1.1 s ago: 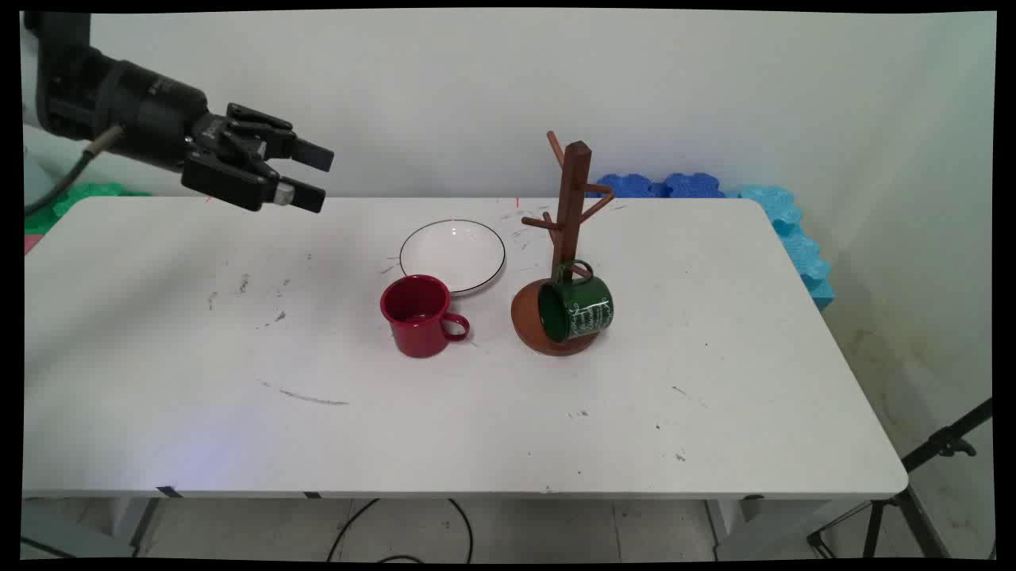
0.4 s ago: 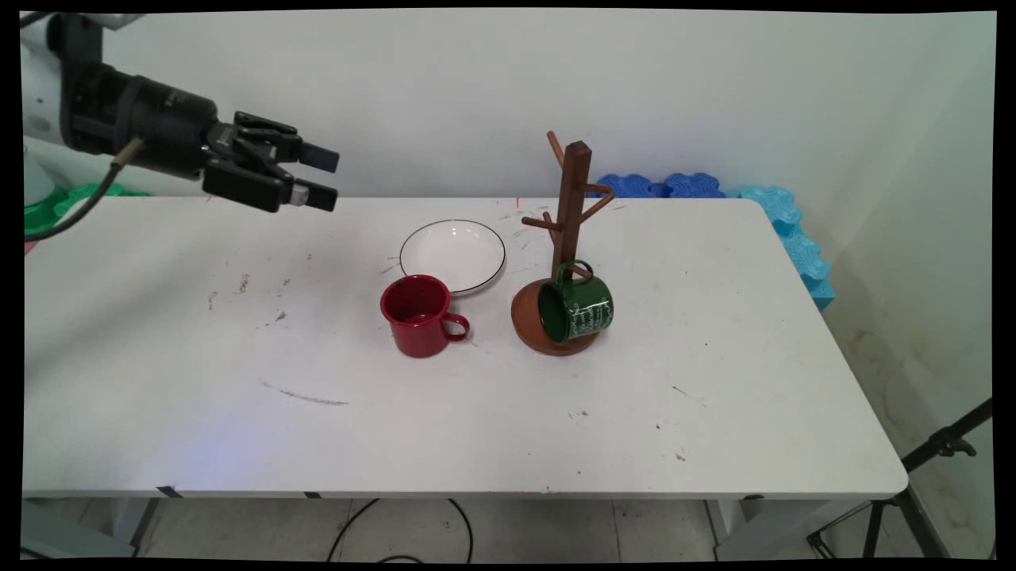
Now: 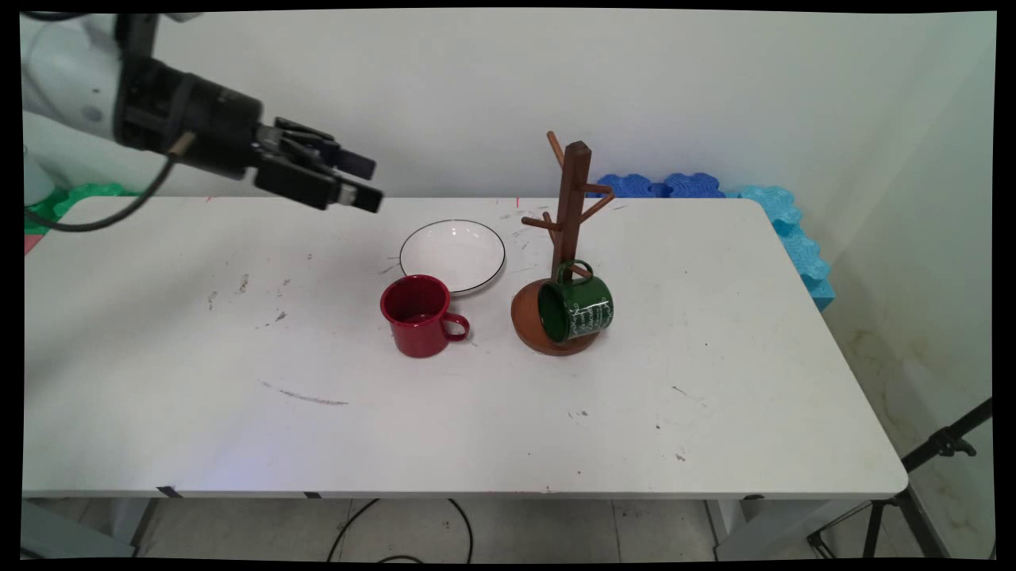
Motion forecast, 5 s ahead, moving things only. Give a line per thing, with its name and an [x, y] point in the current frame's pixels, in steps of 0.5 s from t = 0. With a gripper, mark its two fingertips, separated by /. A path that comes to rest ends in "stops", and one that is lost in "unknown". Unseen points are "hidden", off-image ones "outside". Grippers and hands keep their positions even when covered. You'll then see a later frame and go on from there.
robot gripper: [381, 201]/[373, 168] [460, 242]/[437, 211] [518, 307]/[482, 277] [565, 338]/[526, 310] [587, 345]/[550, 315] [607, 342]/[569, 310] [615, 335]/[580, 306] [607, 327]/[595, 317] [604, 331]/[596, 323] [605, 334]/[597, 326] [597, 338]/[589, 330]

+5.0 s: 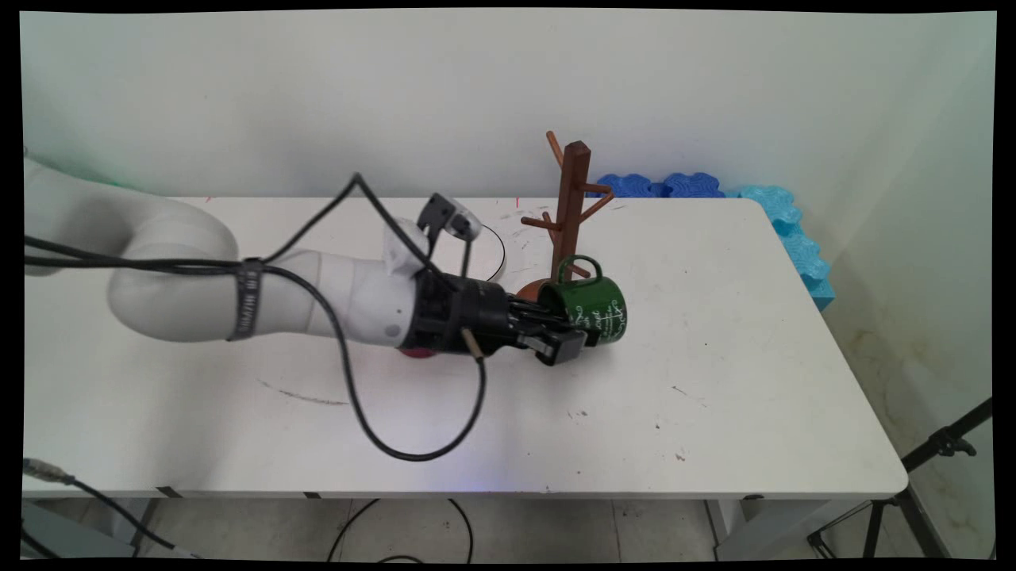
green mug: [583, 308] [550, 301] [513, 312] [444, 316] [408, 328] [392, 349] [394, 369] [403, 379] [416, 384] [429, 388] [443, 393]
robot gripper: [597, 338]/[589, 330] [560, 333]/[553, 325] [512, 347]/[507, 338] [437, 351]/[434, 342] [397, 360]/[395, 351] [378, 381]/[377, 371] [379, 399]/[379, 390] [388, 408]/[388, 398] [401, 414]/[401, 404] [414, 420]/[415, 410] [427, 426]/[428, 416]

